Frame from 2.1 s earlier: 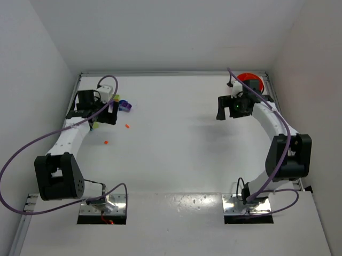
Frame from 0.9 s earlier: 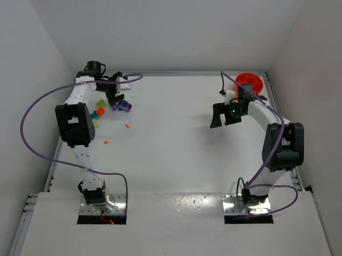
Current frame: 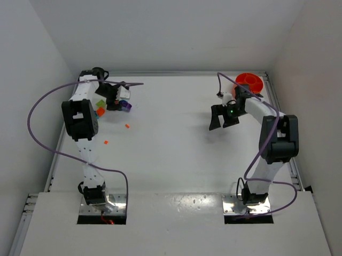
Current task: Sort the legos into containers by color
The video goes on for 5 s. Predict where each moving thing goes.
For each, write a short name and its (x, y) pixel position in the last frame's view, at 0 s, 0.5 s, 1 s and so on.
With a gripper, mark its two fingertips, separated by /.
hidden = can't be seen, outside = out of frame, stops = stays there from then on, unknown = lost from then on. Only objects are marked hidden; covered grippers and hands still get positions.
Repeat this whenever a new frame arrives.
rounded purple lego with blue print: (125, 107) (125, 107) (125, 107) (125, 109) (136, 114) (147, 119) (156, 125) (165, 131) (167, 132) (167, 133) (173, 129)
robot's left gripper: (124, 96)/(121, 110) (127, 100)/(124, 111) (127, 103)/(125, 112) (126, 106)/(125, 111) (133, 112)/(132, 117) (161, 126)/(159, 132) (169, 131)/(166, 135) stops
robot's right gripper: (210, 129)/(223, 127) (210, 129)/(223, 127) (210, 130)/(223, 128) (210, 130)/(222, 128) (206, 128)/(217, 124) (193, 122)/(198, 114) (177, 130)/(181, 121) (172, 133)/(176, 124) (170, 134)/(172, 129) stops

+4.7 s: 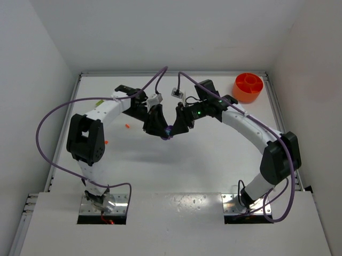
rounded purple lego with blue print: (167, 133) (178, 126) (203, 110) (231, 94) (244, 85) (246, 83) (246, 84) (246, 83) (247, 86) (247, 89) hidden
robot's left gripper: (170, 132)/(167, 136) (166, 125)/(162, 135) (137, 104)/(144, 115) (126, 92)/(140, 101) (132, 99)/(143, 107) (132, 99)/(144, 107) (133, 102)/(144, 109) (133, 102)/(144, 110) (133, 103)/(144, 111) (133, 103)/(144, 110) (110, 98)/(125, 102)
robot's right gripper: (170, 133)/(171, 131) (176, 131)/(177, 127) (202, 112)/(206, 110) (238, 88)/(243, 86) (245, 85)/(250, 83) (247, 83)/(251, 80) (246, 85)/(250, 82) (247, 83)/(251, 81) (247, 82)/(252, 80) (246, 83)/(254, 78) (236, 88)/(245, 84)

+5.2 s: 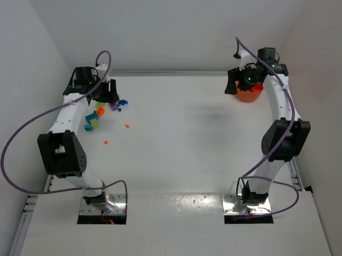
square purple lego brick: (114, 106) (114, 106) (114, 106) (114, 107) (113, 108) (114, 110) (125, 118) (153, 117) (168, 126) (171, 128) (173, 129)
tiny blue lego: (119, 110) (119, 110) (119, 110) (119, 110) (119, 110) (120, 113) (121, 124) (121, 125) hidden hidden hidden
tiny orange and blue lego: (117, 102) hidden hidden hidden hidden hidden (125, 111) hidden hidden (125, 111) (125, 111)
robot's left gripper: (107, 97)/(118, 99) (113, 105)/(122, 103) (106, 109)/(115, 106) (109, 110)/(118, 107) (107, 110)/(115, 108) (111, 108)/(116, 106) (116, 123)/(122, 123) (151, 123)/(154, 127) (162, 130)/(165, 135) (165, 129)/(168, 134) (166, 130)/(169, 135)
robot's right gripper: (227, 91)/(238, 87) (216, 105)/(226, 103) (215, 105)/(225, 103) (214, 105)/(224, 103) (213, 107)/(223, 104) (213, 107)/(222, 105) (207, 113)/(215, 112) (195, 116)/(199, 117) (182, 119)/(185, 121) (174, 123)/(177, 126) (171, 126)/(172, 127)

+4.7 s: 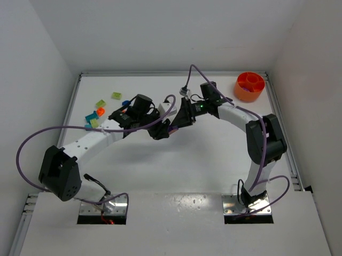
square purple lego brick: (173, 129) (173, 129) (197, 105) (228, 78) (239, 85) (245, 83) (247, 82) (247, 85) (249, 86) stops
robot's left gripper: (166, 130)/(169, 135) (165, 130)/(168, 135) (153, 118)/(163, 132) (148, 116)/(158, 129) (149, 116)/(159, 128) (148, 115)/(158, 127) (148, 115)/(158, 127) (147, 115)/(158, 127) (146, 115)/(157, 126) (146, 116)/(157, 127) (128, 106)/(142, 113)
robot's right gripper: (172, 125)/(174, 127) (172, 126)/(172, 127) (191, 107)/(192, 108) (229, 76)/(231, 76) (243, 81)/(245, 81) (245, 80)/(248, 80) (247, 78)/(250, 77) (245, 83)/(248, 82) (248, 83)/(251, 82) (247, 82)/(254, 79) (247, 78)/(254, 76)

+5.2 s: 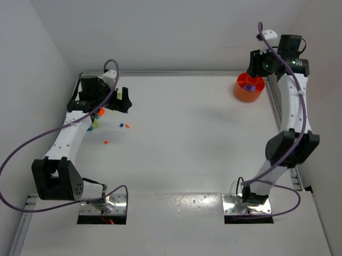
long teal lego brick: (92, 116) (92, 116) (92, 116) (92, 116) (92, 116) (92, 116) (91, 117) (91, 119) (107, 107) (131, 103) (158, 106)
lime green lego brick: (95, 124) (95, 124) (95, 124) (95, 124) (95, 124) (95, 124) (95, 124) (95, 125) (99, 128) stops
robot's left gripper: (114, 98)/(130, 104) (98, 96)/(114, 101) (94, 95)/(110, 99) (85, 113)/(97, 116) (84, 110)/(96, 113) (87, 112)/(98, 115) (87, 115)/(98, 119) (88, 119)/(96, 121) (100, 114)/(104, 115) (147, 104)/(150, 108) (166, 107)/(168, 111)
robot's right gripper: (249, 72)/(256, 70) (239, 84)/(245, 83) (228, 106)/(233, 105) (221, 106)/(226, 104) (219, 104)/(223, 103) (217, 104)/(222, 102) (216, 104)/(221, 102) (214, 105)/(219, 103) (207, 105)/(211, 105) (193, 90)/(200, 92) (183, 94)/(188, 97)

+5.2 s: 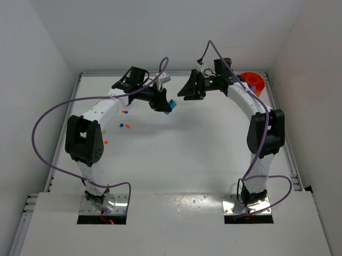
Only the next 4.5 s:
long teal lego brick: (170, 107) (173, 107) (174, 107) (190, 102) (237, 89) (262, 82) (264, 79) (261, 82) (259, 86) (258, 89)
robot's left gripper: (169, 106)/(171, 110) (173, 106)/(175, 110) (172, 106)/(174, 109) (168, 105)/(174, 115) (162, 96)/(172, 107) (147, 86)/(161, 90) (144, 88)/(158, 90) (145, 87)/(159, 90) (143, 89)/(156, 92) (97, 98)/(112, 100)
robot's right gripper: (179, 95)/(184, 98) (174, 99)/(179, 103) (174, 104)/(177, 105) (181, 101)/(184, 102) (241, 84)/(245, 86) (268, 69)/(271, 71) (265, 76)/(269, 78) (262, 79)/(265, 81) (256, 79)/(266, 84) (243, 71)/(254, 74)

